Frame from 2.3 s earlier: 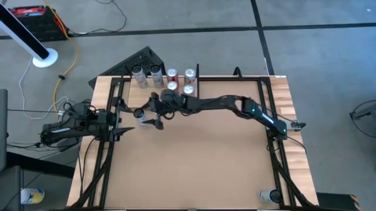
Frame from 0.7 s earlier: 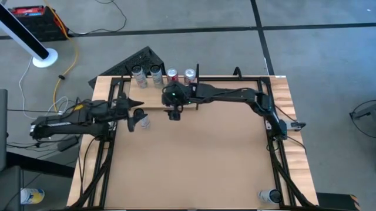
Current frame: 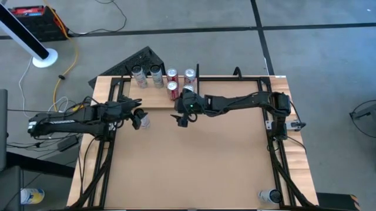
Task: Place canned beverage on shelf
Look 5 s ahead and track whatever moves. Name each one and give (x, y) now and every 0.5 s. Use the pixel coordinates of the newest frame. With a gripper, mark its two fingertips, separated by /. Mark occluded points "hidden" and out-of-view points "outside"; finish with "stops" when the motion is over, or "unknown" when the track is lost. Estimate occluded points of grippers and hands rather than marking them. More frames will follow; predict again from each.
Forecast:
silver can with black lid: (142, 118) (142, 118) (142, 118) (138, 108) (140, 97) (138, 94) stops
robot's left gripper: (143, 104)/(148, 113) (141, 108)/(147, 116) (142, 109)/(146, 116) (138, 100)/(142, 108) (140, 87)/(145, 95) (138, 83)/(143, 89) (137, 82)/(143, 88) (137, 81)/(143, 88) (137, 81)/(143, 88) (135, 77)/(143, 85) (130, 68)/(139, 75)

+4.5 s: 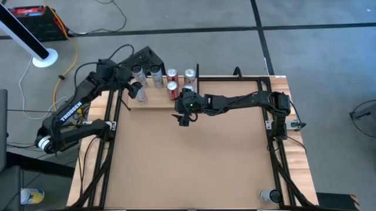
robot's left gripper: (135, 77)/(143, 85) (130, 68)/(139, 75) (128, 78)/(138, 84) (132, 81)/(141, 87) (134, 82)/(143, 88) (134, 82)/(143, 88) (133, 83)/(141, 89) (135, 84)/(141, 89) (135, 85)/(140, 91) (137, 88)/(139, 96) (139, 87)/(140, 95)

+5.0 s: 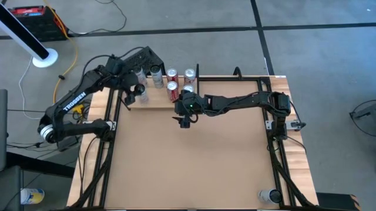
robot's left gripper: (139, 87)/(140, 95) (136, 87)/(138, 96) (135, 86)/(137, 95) (138, 87)/(139, 95) (137, 88)/(138, 97) (137, 87)/(138, 96) (136, 85)/(137, 95) (136, 82)/(137, 93) (141, 83)/(142, 95) (141, 104)/(141, 107) (141, 104)/(141, 104)

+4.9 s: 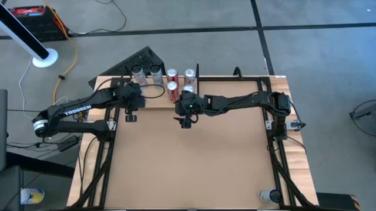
robot's left gripper: (140, 105)/(140, 105) (141, 100)/(141, 100) (136, 96)/(136, 96) (132, 93)/(132, 93) (130, 95)/(130, 95) (141, 107)/(141, 107) (127, 113)/(127, 113) (124, 115)/(124, 115) stops
robot's right gripper: (174, 118)/(174, 103) (174, 118)/(174, 103) (174, 118)/(174, 103) (174, 118)/(174, 103) (174, 118)/(174, 104) (169, 119)/(170, 104) (200, 150)/(205, 135) (237, 187)/(252, 177) (265, 204)/(283, 199) (266, 195)/(284, 189) (268, 198)/(284, 191)

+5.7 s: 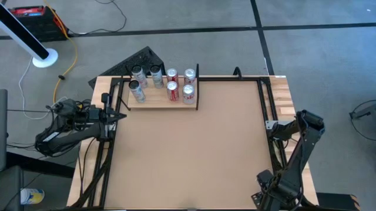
silver can with black lid: hidden hidden (227, 165) (212, 125) (219, 120) stops
robot's right gripper: (267, 201)/(283, 194) (267, 200)/(278, 194) (233, 169)/(242, 162) (213, 128)/(221, 122) (219, 122)/(227, 116) (221, 123)/(230, 116) (219, 123)/(229, 116) (214, 116)/(224, 109) (215, 112)/(225, 103) (215, 121)/(223, 112) (216, 119)/(224, 109)

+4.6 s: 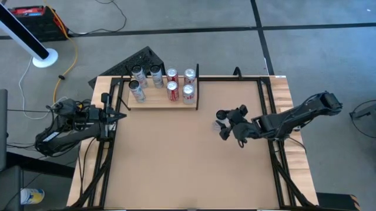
silver can with black lid: (220, 120) (220, 120) (220, 120) (208, 119) (179, 115) (158, 102) (155, 92) stops
robot's right gripper: (215, 120)/(224, 111) (216, 118)/(224, 108) (215, 119)/(223, 110) (215, 118)/(222, 111) (182, 116)/(187, 106) (153, 101)/(156, 91) (151, 93)/(154, 83) (152, 91)/(156, 82) (151, 92)/(155, 80) (149, 90)/(153, 77) (155, 101)/(156, 94)

